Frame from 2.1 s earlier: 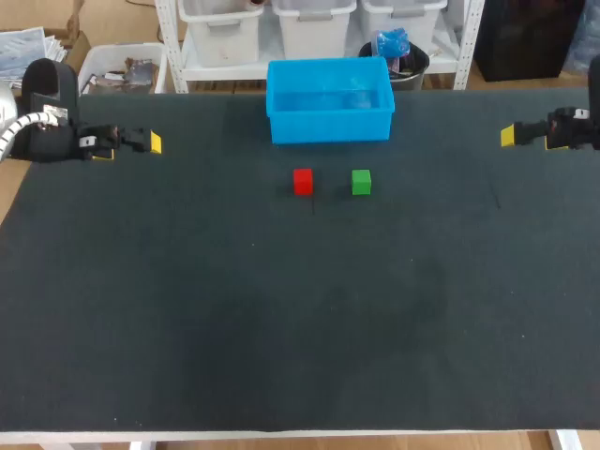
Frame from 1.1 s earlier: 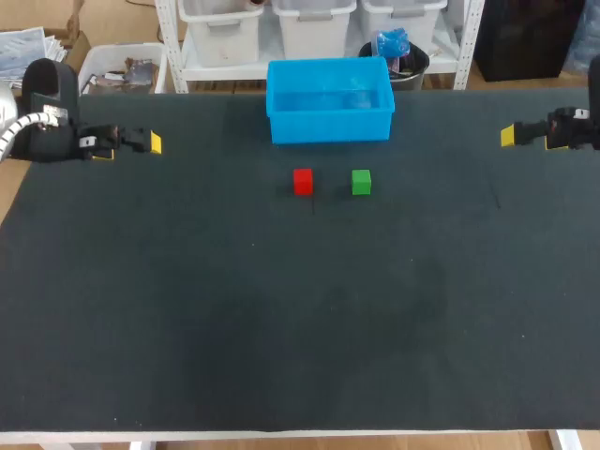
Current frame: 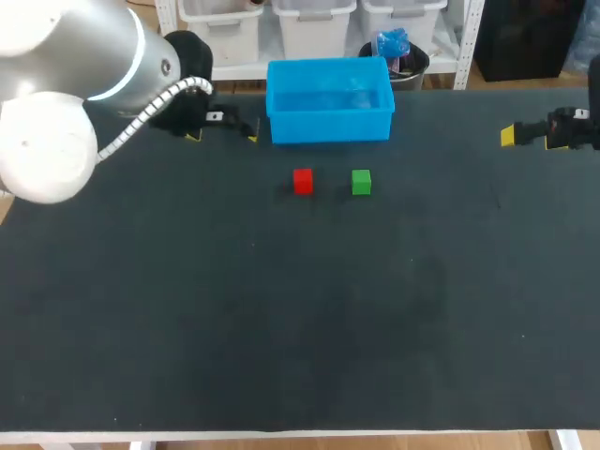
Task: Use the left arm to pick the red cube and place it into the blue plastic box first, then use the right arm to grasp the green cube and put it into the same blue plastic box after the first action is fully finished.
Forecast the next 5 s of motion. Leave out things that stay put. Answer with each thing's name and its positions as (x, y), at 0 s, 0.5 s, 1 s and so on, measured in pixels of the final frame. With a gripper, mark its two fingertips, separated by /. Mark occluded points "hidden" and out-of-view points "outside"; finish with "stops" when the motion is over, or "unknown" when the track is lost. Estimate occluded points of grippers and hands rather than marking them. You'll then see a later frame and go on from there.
left gripper: (257, 140)/(200, 140) (259, 141)/(201, 140) (285, 142)/(227, 153) (297, 144)/(240, 155) (310, 147)/(254, 157) (320, 153)/(265, 162) (328, 162)/(274, 170) (327, 175)/(274, 181) (329, 184)/(276, 190) (326, 186)/(278, 190) (318, 188)/(288, 190)

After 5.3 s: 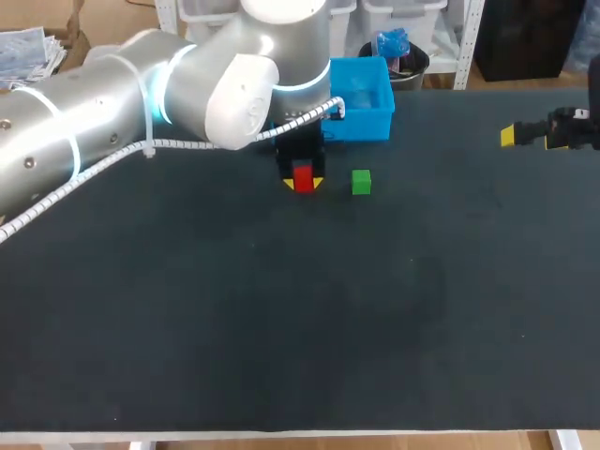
red cube: (303, 179) (301, 131) (293, 97) (289, 94) (289, 86) (282, 77) (277, 70) (277, 66) (276, 61) (283, 58) (296, 57)
left gripper: (314, 188)/(293, 189) (313, 142)/(292, 143) (306, 109)/(285, 110) (302, 106)/(280, 106) (302, 99)/(282, 98) (295, 87)/(273, 84) (290, 79)/(269, 76) (290, 73)/(269, 71) (290, 67)/(269, 67) (297, 64)/(277, 64) (308, 62)/(289, 63)

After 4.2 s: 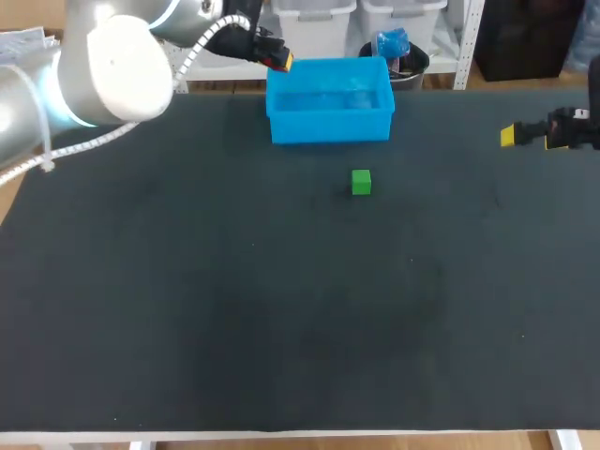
red cube: (276, 59) (289, 58) (299, 60) (300, 75) (302, 87) (309, 112) stops
left gripper: (290, 65)/(269, 65) (301, 63)/(282, 64) (310, 65)/(292, 66) (311, 81)/(292, 81) (313, 89)/(292, 88) (322, 92)/(287, 90) (335, 85)/(286, 87) (319, 71)/(272, 74) (296, 83)/(251, 83) (268, 112)/(226, 105) (239, 141)/(202, 127)

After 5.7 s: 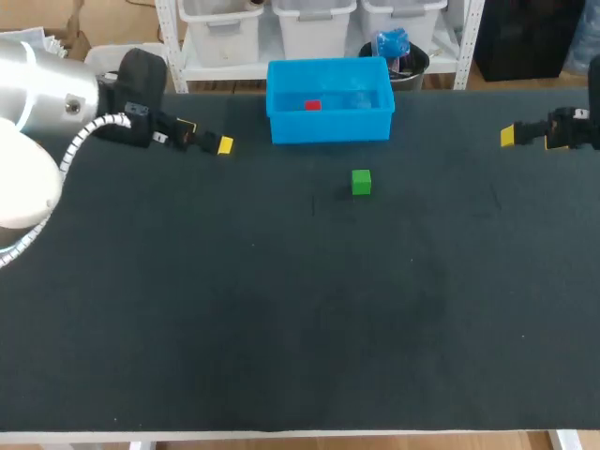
right gripper: (502, 138)/(546, 144) (484, 142)/(531, 145) (441, 143)/(495, 140) (420, 146)/(477, 137) (417, 151)/(476, 141) (386, 150)/(448, 143) (363, 154)/(424, 149) (348, 161)/(405, 157) (342, 171)/(396, 169) (340, 178)/(394, 175) (341, 183)/(391, 180)

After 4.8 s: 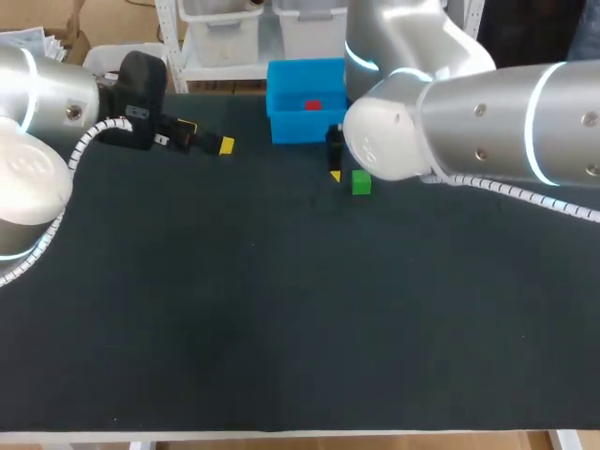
green cube: (361, 182) (363, 182) (365, 182) (367, 176) (367, 146) (368, 116) (368, 103) (367, 95) (366, 87) (363, 76) (364, 75)
right gripper: (339, 182)/(393, 179) (345, 185)/(387, 182) (351, 187)/(381, 186) (356, 183)/(377, 183) (356, 154)/(378, 153) (355, 124)/(379, 123) (355, 111)/(378, 111) (354, 102)/(376, 104) (353, 93)/(375, 96) (350, 81)/(372, 86) (351, 81)/(373, 85)

